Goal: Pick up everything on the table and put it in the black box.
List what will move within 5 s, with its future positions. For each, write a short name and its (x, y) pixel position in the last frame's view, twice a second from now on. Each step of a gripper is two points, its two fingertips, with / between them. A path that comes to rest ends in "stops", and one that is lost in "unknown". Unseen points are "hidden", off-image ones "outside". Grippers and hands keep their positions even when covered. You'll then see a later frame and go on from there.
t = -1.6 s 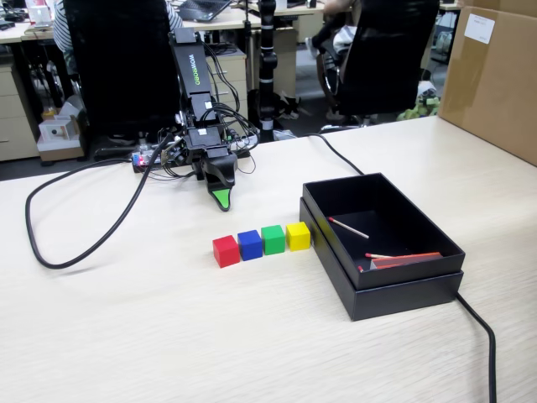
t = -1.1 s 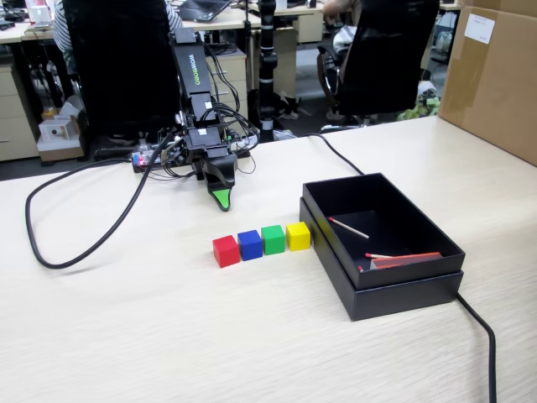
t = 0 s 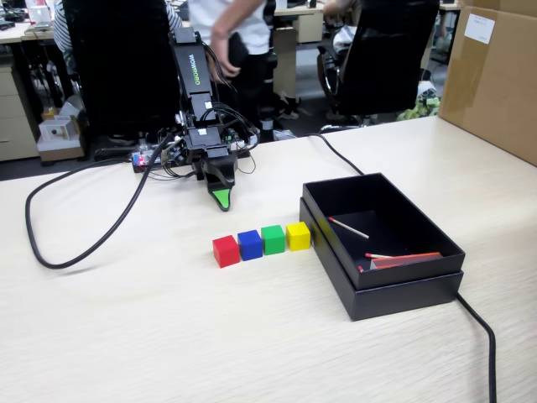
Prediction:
red cube: (226, 251) (226, 251) (226, 251) (226, 251) (226, 252) (227, 253) (240, 235) (344, 177) (356, 212) (353, 225) (353, 226)
black robot gripper: (226, 210)/(230, 187) (226, 209)/(230, 188) (224, 204)/(229, 190) (222, 211)/(229, 213) (223, 236)/(230, 251) (224, 248)/(228, 270) (235, 233)/(239, 250) (330, 186)/(353, 186) (345, 213)/(365, 222) (318, 216)/(333, 228) (277, 206)/(287, 215)

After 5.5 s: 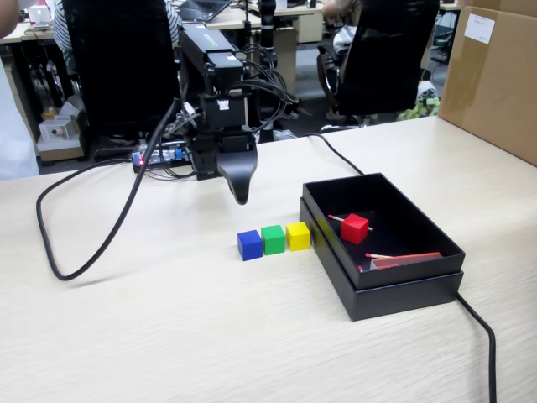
blue cube: (250, 245) (250, 245) (285, 209) (319, 172) (342, 159) (348, 181) (353, 202) (356, 211) stops
black robot gripper: (237, 196)/(242, 203) (245, 235)/(252, 249) (278, 206)/(291, 213) (310, 178)/(330, 177) (330, 161)/(356, 156) (331, 163)/(360, 156) (332, 165)/(363, 156) (307, 180)/(335, 179) (266, 202)/(286, 218) (265, 230)/(279, 251) (267, 233)/(274, 245)

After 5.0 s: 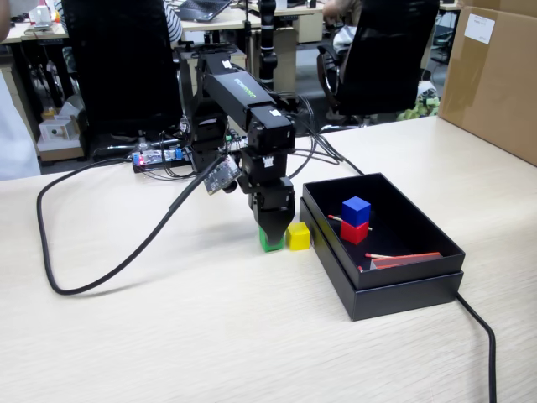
green cube: (271, 237) (350, 157) (348, 193) (346, 230) (345, 236) stops
yellow cube: (298, 236) (298, 236) (298, 236) (298, 236) (298, 236) (298, 236) (298, 236) (301, 215) (306, 180) (350, 200) (346, 216)
black robot gripper: (267, 233)/(274, 245) (336, 163)/(358, 157) (337, 193)/(358, 195) (337, 224)/(357, 233) (316, 185)/(345, 184) (276, 184)/(298, 192) (280, 214)/(298, 230) (291, 213)/(306, 227) (294, 188)/(305, 193) (337, 207)/(357, 211) (334, 218)/(352, 228)

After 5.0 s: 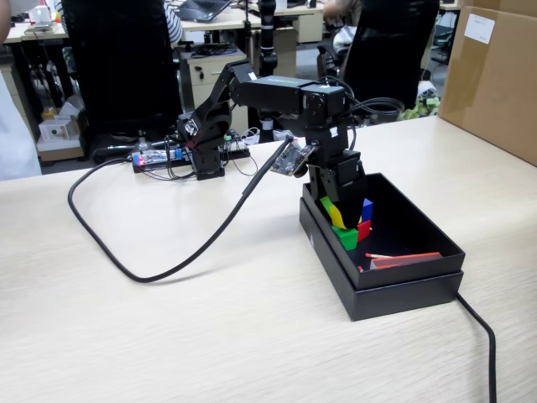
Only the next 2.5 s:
black robot gripper: (334, 218)/(352, 228) (316, 196)/(346, 194) (263, 165)/(278, 151) (221, 178)/(225, 162) (219, 206)/(227, 180) (218, 212)/(227, 186)

